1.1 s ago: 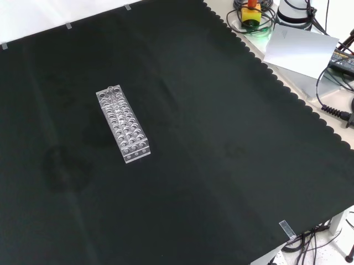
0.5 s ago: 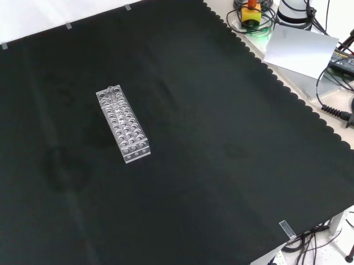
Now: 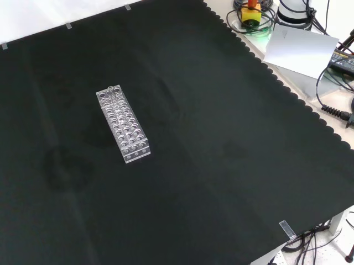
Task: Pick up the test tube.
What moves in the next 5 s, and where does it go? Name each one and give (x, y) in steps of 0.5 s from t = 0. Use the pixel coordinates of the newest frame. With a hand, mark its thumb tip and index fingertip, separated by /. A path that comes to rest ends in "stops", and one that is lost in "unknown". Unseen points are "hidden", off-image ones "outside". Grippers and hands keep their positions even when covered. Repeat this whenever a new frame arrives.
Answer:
white five-fingered robot hand: outside (173, 12)/(125, 0) (157, 39)/(112, 31) (144, 43)/(103, 38) (132, 65)/(92, 60) (127, 81)/(88, 79) (133, 92)/(96, 94) (136, 93)/(100, 95) (135, 94)/(103, 97) (134, 96)/(106, 98) (134, 97)/(108, 99)

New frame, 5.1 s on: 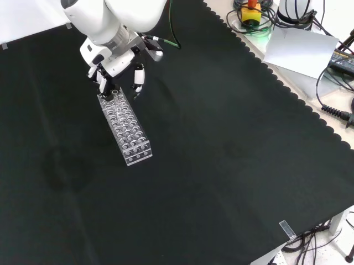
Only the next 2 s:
clear glass test tube: (118, 108) (123, 106) (116, 96) (109, 84) (104, 67)
white five-fingered robot hand: (133, 98)/(109, 99) (129, 98)/(117, 96) (121, 89)/(111, 84) (113, 76)/(103, 70) (107, 58)/(97, 52)

